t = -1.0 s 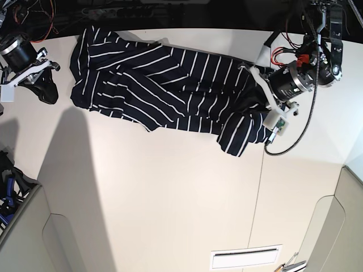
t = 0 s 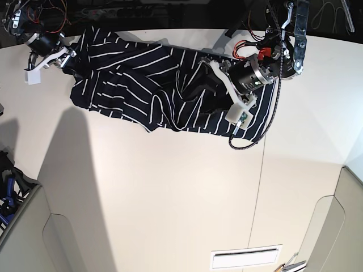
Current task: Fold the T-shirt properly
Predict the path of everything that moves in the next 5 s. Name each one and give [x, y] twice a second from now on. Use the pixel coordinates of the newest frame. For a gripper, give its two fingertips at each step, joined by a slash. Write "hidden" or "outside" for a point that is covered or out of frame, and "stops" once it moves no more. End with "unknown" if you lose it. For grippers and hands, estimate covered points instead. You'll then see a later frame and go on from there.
navy T-shirt with white stripes: [167, 91] [170, 91] [125, 102] [98, 122] [120, 129] [143, 126] [148, 125] [153, 124] [151, 117] [152, 103] [157, 85]
robot's left gripper: [199, 109]/[182, 95] [199, 107]/[182, 93] [201, 111]/[184, 95] [227, 105]/[209, 92] [227, 100]/[209, 88] [228, 101]/[209, 88] [242, 112]/[234, 106] [173, 100]/[173, 99] [173, 90]/[172, 90] [193, 114]/[192, 113] [207, 142]/[206, 142]
robot's right gripper: [87, 78]/[77, 75] [110, 82]/[105, 81] [72, 96]/[70, 96] [25, 137]/[24, 137] [115, 159]/[113, 159] [199, 115]/[179, 127] [225, 129]/[205, 149] [139, 212]/[139, 212] [148, 173]/[148, 173] [132, 163]/[132, 163] [139, 129]/[139, 129]

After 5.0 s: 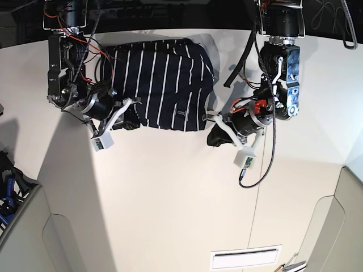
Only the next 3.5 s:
navy T-shirt with white stripes: [157, 85] [156, 86] [154, 86] [161, 101] [180, 131] [190, 133] stops
robot's left gripper: [207, 142]/[206, 142] [212, 119]/[212, 119] [166, 65]/[166, 65] [183, 98]/[183, 97] [207, 151]/[206, 150] [237, 144]/[236, 144] [262, 59]/[262, 59] outside
robot's right gripper: [139, 129]/[139, 129] [117, 154]/[117, 154] [115, 153]/[115, 153] [119, 143]/[119, 143] [146, 128]/[146, 128] [125, 120]/[125, 120] [100, 66]/[100, 66] outside

